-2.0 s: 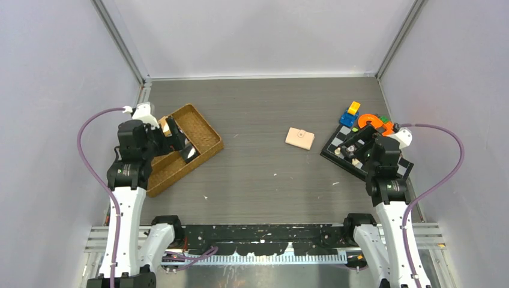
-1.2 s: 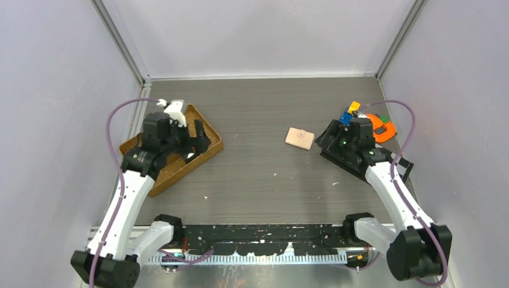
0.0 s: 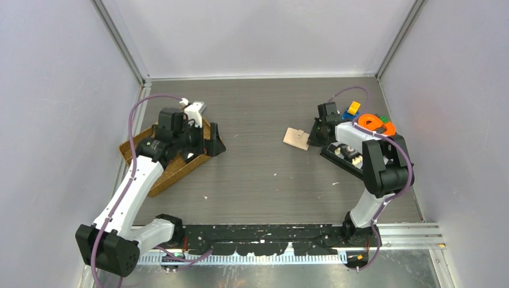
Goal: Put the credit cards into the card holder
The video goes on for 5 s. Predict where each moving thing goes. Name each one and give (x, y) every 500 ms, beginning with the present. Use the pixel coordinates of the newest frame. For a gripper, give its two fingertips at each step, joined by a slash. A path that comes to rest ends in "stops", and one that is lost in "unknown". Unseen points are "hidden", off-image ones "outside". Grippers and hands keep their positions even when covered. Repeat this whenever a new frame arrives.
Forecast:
beige card holder: (297, 139) (271, 164) (257, 175) (257, 175) (261, 176) (262, 179) (262, 179) (263, 180) (264, 181) (267, 167) (263, 175)
robot's left gripper: (205, 144)/(225, 148) (224, 161)/(242, 162) (234, 183)/(250, 178) (240, 186)/(252, 181) (251, 177)/(259, 174) (250, 173)/(260, 172) (248, 179)/(258, 178) (249, 180)/(259, 179) (257, 180)/(258, 180) (260, 166)/(261, 166) (257, 175)/(258, 176)
robot's right gripper: (308, 143)/(309, 143) (283, 169)/(283, 169) (269, 150)/(281, 153) (261, 162)/(271, 163) (264, 174)/(271, 175) (268, 178)/(277, 179) (266, 180)/(276, 182) (270, 179)/(272, 180) (271, 179)/(272, 179) (278, 165)/(286, 165) (272, 174)/(278, 172)

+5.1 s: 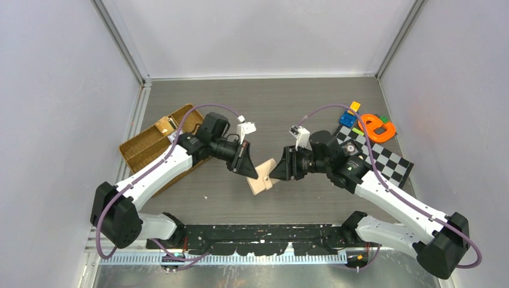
robot's left gripper: (257, 176)/(258, 176) (257, 177)/(257, 177) (254, 173)/(254, 174) (254, 172)/(254, 172) (248, 174)/(249, 174) (250, 185)/(251, 184) (252, 182)/(252, 182) (252, 183)/(254, 183) (244, 179)/(259, 178) (251, 178)/(266, 178) (255, 178)/(270, 179)
robot's right gripper: (270, 175)/(276, 173) (264, 179)/(268, 177) (263, 179)/(264, 179) (261, 185)/(261, 185) (263, 177)/(276, 173) (265, 181)/(278, 184) (266, 187)/(276, 190) (272, 188)/(274, 189) (278, 182)/(278, 182) stops

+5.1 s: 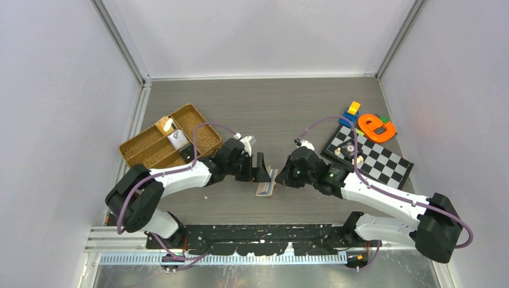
robot's left gripper: (255, 178)/(270, 179) (254, 180)/(268, 183) (253, 181)/(268, 185) (254, 181)/(269, 185) (240, 177)/(257, 182) (229, 172)/(248, 177) (241, 172)/(260, 177) (254, 167)/(270, 172) (259, 174)/(275, 178) (258, 175)/(274, 181) (248, 172)/(264, 177)
robot's right gripper: (277, 180)/(277, 180) (277, 179)/(277, 179) (277, 179)/(277, 180) (277, 180)/(277, 180) (282, 180)/(282, 180) (287, 183)/(287, 183) (285, 180)/(286, 180) stops

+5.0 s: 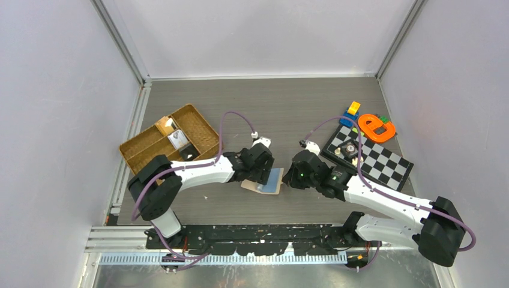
robot's left gripper: (249, 172)/(265, 178) (245, 170)/(256, 174) (247, 172)/(252, 174) (247, 174)/(249, 175) (246, 177)/(246, 177) (247, 178)/(247, 178) (247, 178)/(250, 179) (238, 171)/(252, 175) (197, 150)/(216, 148) (181, 147)/(200, 149) (177, 144)/(195, 148)
robot's right gripper: (284, 180)/(284, 180) (285, 180)/(285, 180) (286, 181)/(286, 181) (287, 183)/(287, 183) (289, 178)/(289, 178) (290, 173)/(298, 175) (284, 181)/(291, 181) (270, 176)/(276, 177) (256, 174)/(262, 174) (249, 179)/(255, 179) (248, 180)/(253, 180)

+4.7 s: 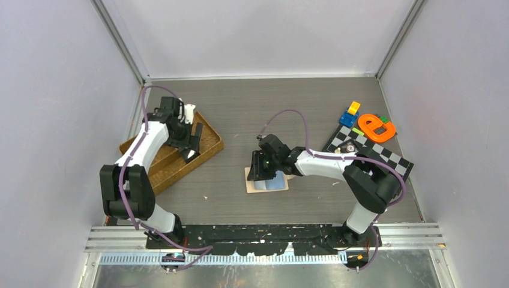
robot's left gripper: (180, 147)/(199, 150) (176, 144)/(193, 148) (175, 145)/(190, 148) (176, 145)/(186, 147) (178, 145)/(184, 146) (181, 146)/(182, 147) (185, 145)/(185, 145) (187, 146)/(187, 146) (188, 147)/(190, 147) (193, 147)/(195, 147) (195, 149)/(197, 149)

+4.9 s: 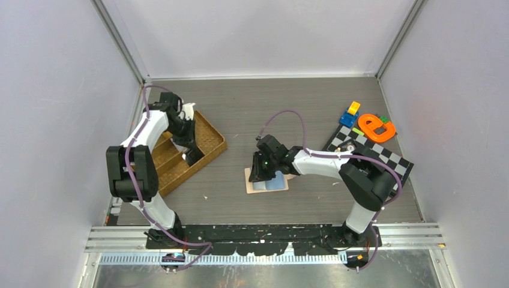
black credit card: (192, 154) (191, 153) (191, 150) (204, 141) (244, 146) (262, 137) (271, 135) (274, 137) (269, 164) (269, 174) (269, 176)
robot's left gripper: (195, 148)/(197, 148) (195, 151)/(196, 151) (187, 142)/(187, 142) (202, 136)/(202, 136) (238, 141)/(238, 141) (255, 134)/(255, 134) (262, 134)/(262, 134) (245, 146)/(259, 143) (254, 159)/(263, 162) (262, 168)/(265, 170) (267, 171)/(268, 171)
robot's right gripper: (250, 180)/(253, 180) (250, 180)/(253, 180) (249, 180)/(252, 180) (237, 182)/(243, 181) (257, 155)/(270, 157) (272, 138)/(277, 145) (276, 134)/(276, 136) (280, 134)/(280, 134) (272, 161)/(272, 161) (272, 168)/(272, 168) (272, 170)/(273, 170)

